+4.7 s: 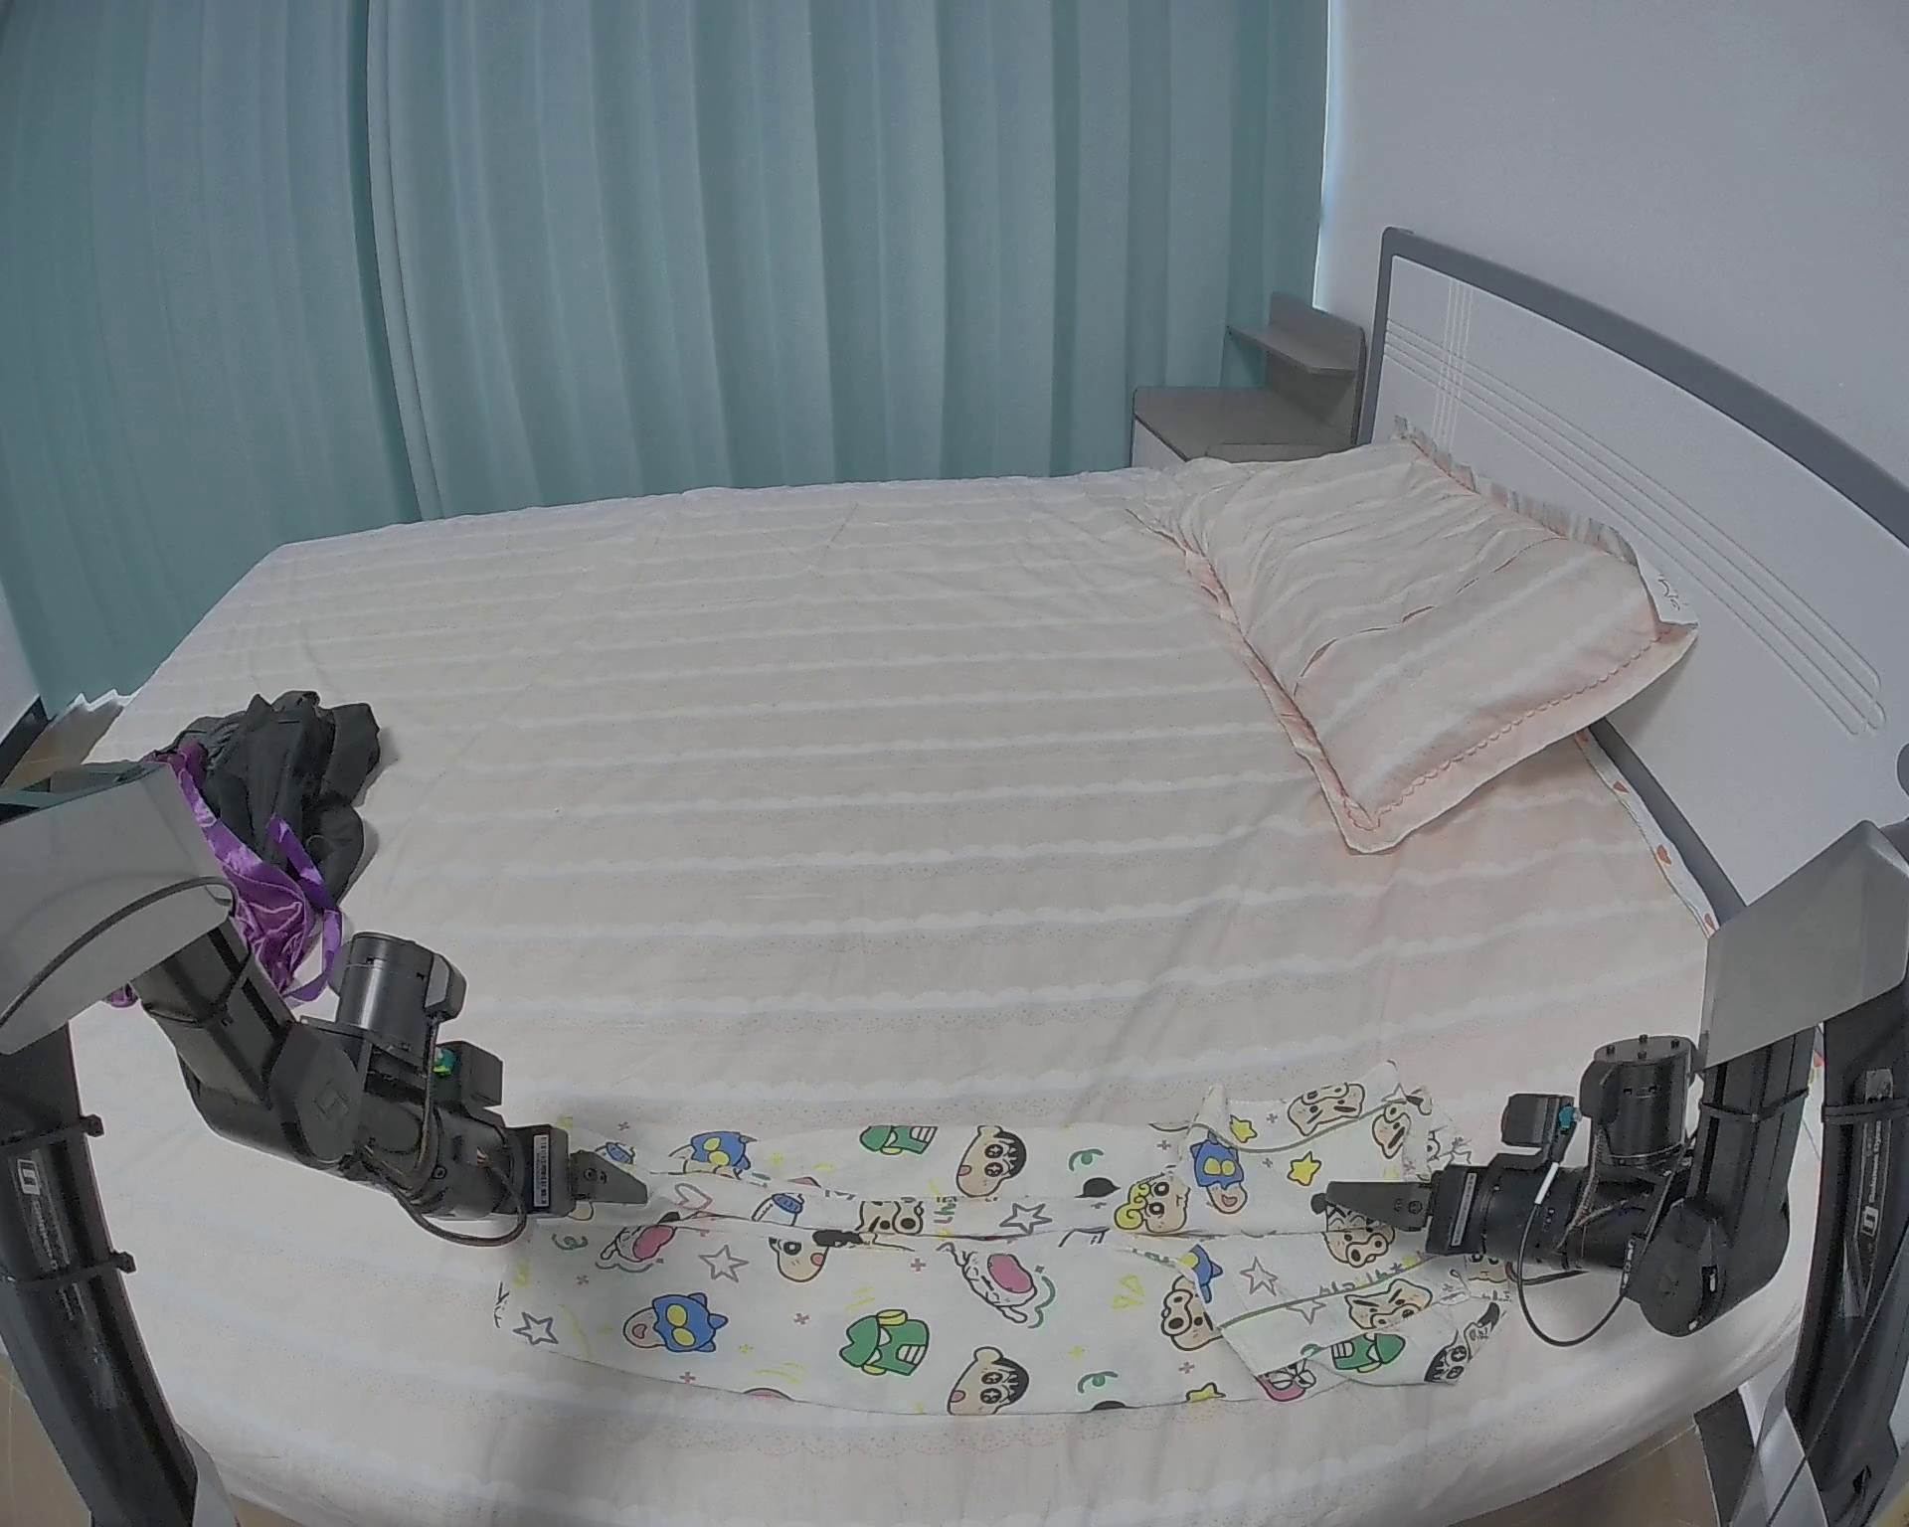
robot's left gripper: [528, 1201]/[638, 1194] [470, 1191]/[551, 1132] [498, 1195]/[543, 1085] [504, 1199]/[551, 1090] stops
robot's right gripper: [1338, 1186]/[1415, 1190] [1394, 1171]/[1470, 1188] [1373, 1144]/[1452, 1171] [1357, 1160]/[1430, 1182] [1419, 1185]/[1423, 1186] [1411, 1187]/[1450, 1199] [1345, 1170]/[1419, 1187] [1393, 1194]/[1397, 1194] [1424, 1209]/[1427, 1209] [1418, 1162]/[1484, 1182] [1346, 1034]/[1431, 1054]

